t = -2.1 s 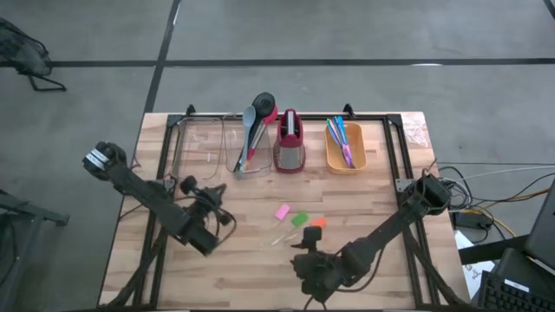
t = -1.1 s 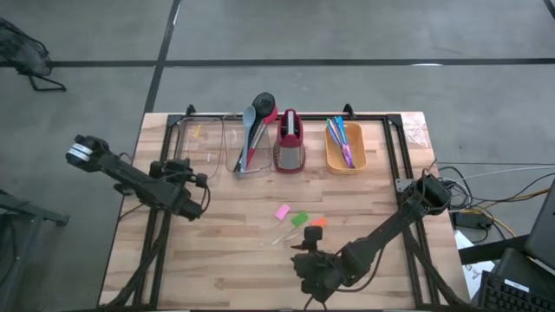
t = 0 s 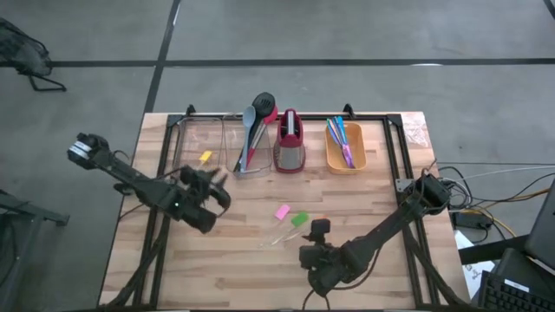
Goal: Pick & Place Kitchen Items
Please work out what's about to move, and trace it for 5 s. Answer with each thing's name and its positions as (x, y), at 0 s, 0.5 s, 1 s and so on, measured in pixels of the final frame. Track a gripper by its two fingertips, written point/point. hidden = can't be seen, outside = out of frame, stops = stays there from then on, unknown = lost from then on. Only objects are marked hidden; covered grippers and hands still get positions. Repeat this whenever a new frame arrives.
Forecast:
orange spatula with clear handle: (306, 230) (306, 230) (306, 230) (306, 230) (306, 230) (306, 230) (304, 230) (301, 230) (295, 234) (285, 239) (284, 238)
robot's left gripper: (219, 168)/(226, 174) (243, 206)/(247, 215) (257, 226)/(260, 236) (260, 233)/(261, 243) (260, 237)/(261, 247) (260, 237)/(261, 248) (260, 237)/(261, 248) (260, 237)/(261, 248) (261, 233)/(263, 243) (262, 230)/(264, 240) (264, 236)/(264, 237)
robot's right gripper: (301, 247)/(302, 236) (311, 242)/(311, 233) (319, 227)/(319, 223) (321, 221)/(321, 217) (320, 229)/(319, 217) (318, 229)/(317, 214) (319, 226)/(319, 219) (316, 224)/(316, 223) (301, 239)/(301, 238) stops

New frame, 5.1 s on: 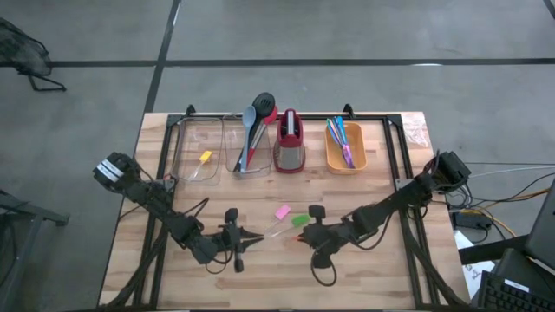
orange spatula with clear handle: (284, 237) (283, 234) (268, 209) (251, 187) (233, 150) (203, 115) (192, 109) (229, 145) (207, 135) (207, 145) (204, 156)
robot's left gripper: (264, 236)/(264, 237) (263, 233)/(264, 234) (248, 215)/(248, 216) (237, 210)/(237, 211) (222, 164)/(222, 165) (185, 124)/(186, 125) (179, 122)/(180, 123) (209, 152)/(209, 153) (192, 147)/(192, 147) (195, 152)/(195, 153) (194, 153)/(196, 153)
robot's right gripper: (299, 240)/(299, 239) (300, 241)/(300, 235) (305, 235)/(308, 222) (304, 237)/(307, 224) (305, 237)/(307, 226) stops

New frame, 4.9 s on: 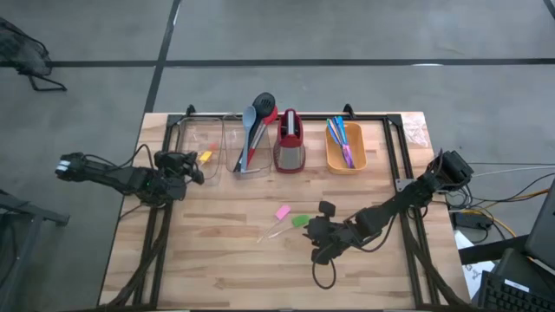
robot's left gripper: (194, 153)/(196, 154) (193, 152)/(198, 154) (214, 159)/(218, 163) (228, 174)/(230, 180) (240, 188)/(241, 197) (246, 195)/(246, 204) (249, 197)/(249, 205) (249, 197)/(249, 205) (250, 198)/(250, 206) (250, 198)/(250, 207) (252, 202)/(252, 211)
robot's right gripper: (303, 234)/(304, 228) (303, 233)/(304, 229) (303, 232)/(303, 230) (303, 227)/(304, 219) (306, 227)/(306, 214) (304, 223)/(305, 210) (303, 225)/(303, 213) (304, 224)/(304, 222) (300, 225)/(300, 225) (299, 228)/(299, 227) (296, 227)/(296, 227)

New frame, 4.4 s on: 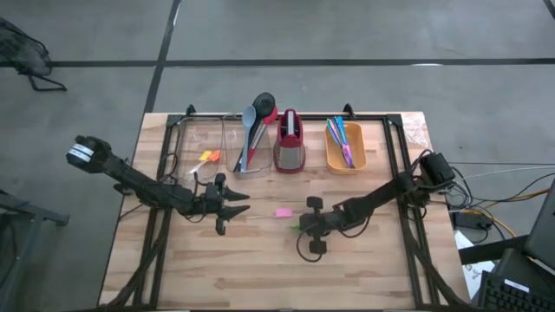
green spatula with clear handle: (284, 227) (281, 227) (278, 226) (277, 226) (276, 226) (276, 226) (276, 226) (276, 225) (277, 219) (273, 202) (255, 182)
robot's left gripper: (250, 198)/(250, 207) (251, 201)/(251, 210) (258, 211)/(257, 220) (264, 215)/(263, 224) (263, 218)/(262, 227) (262, 219)/(261, 227) (262, 219)/(262, 227) (262, 224)/(262, 225) (263, 218)/(263, 219) (261, 205)/(261, 207) (245, 188)/(246, 189)
robot's right gripper: (299, 228)/(299, 227) (298, 226)/(298, 226) (293, 227)/(293, 226) (293, 228)/(293, 227) (291, 228)/(291, 227) (291, 227)/(291, 226) (291, 227)/(291, 227) (291, 227)/(291, 227) (291, 230)/(292, 223) (299, 232)/(301, 215) (301, 232)/(305, 213)

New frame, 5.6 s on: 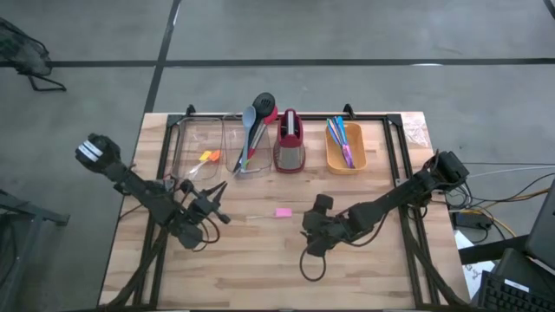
green spatula with clear handle: (238, 169) (242, 177) (208, 136) (209, 142) (210, 148) (207, 155) (204, 168) stops
robot's left gripper: (225, 183)/(226, 184) (224, 181)/(224, 182) (195, 148)/(195, 149) (199, 156)/(199, 157) (200, 161)/(201, 161) (197, 155)/(199, 156) (198, 155)/(200, 155) (201, 154)/(209, 159) (222, 177)/(223, 188) (227, 187)/(227, 198) (231, 191)/(230, 203)

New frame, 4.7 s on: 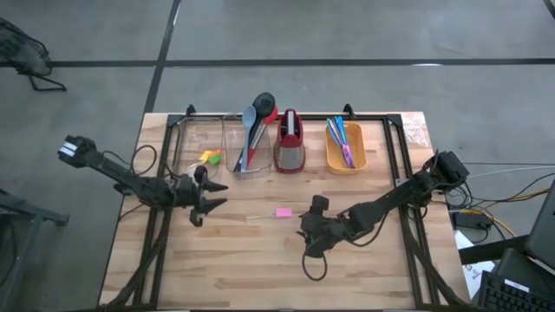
robot's left gripper: (227, 188)/(226, 199) (237, 193)/(236, 205) (246, 197)/(246, 209) stops
robot's right gripper: (297, 231)/(299, 217) (290, 228)/(292, 213) (288, 220)/(290, 206) (286, 218)/(288, 202) (285, 218)/(287, 204) (286, 219)/(286, 211) (285, 216)/(285, 216) (284, 220)/(284, 220) (288, 220)/(288, 218) (287, 223)/(289, 209) (288, 224)/(289, 213)

